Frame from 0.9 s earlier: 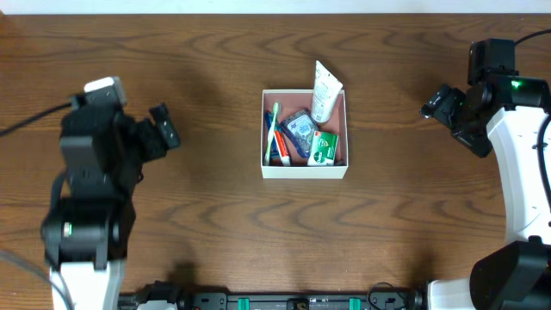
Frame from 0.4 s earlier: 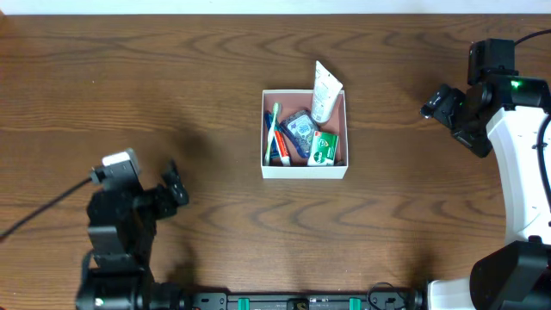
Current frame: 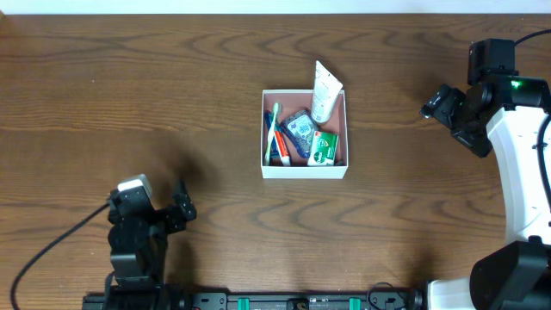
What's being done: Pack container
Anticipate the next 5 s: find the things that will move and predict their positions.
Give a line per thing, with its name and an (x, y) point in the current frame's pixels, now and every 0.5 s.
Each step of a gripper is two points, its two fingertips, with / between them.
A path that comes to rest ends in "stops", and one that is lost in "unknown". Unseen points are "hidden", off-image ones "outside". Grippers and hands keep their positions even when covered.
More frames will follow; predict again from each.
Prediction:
robot's left gripper: (139, 184)/(183, 175) (145, 193)/(187, 184) stops
robot's right gripper: (432, 113)/(468, 142) (432, 113)/(468, 142) (432, 113)/(468, 142) (432, 113)/(468, 142) (432, 113)/(469, 141) (432, 94)/(486, 112) (404, 147)/(455, 141) (394, 184)/(442, 177) (391, 191)/(438, 184) stops

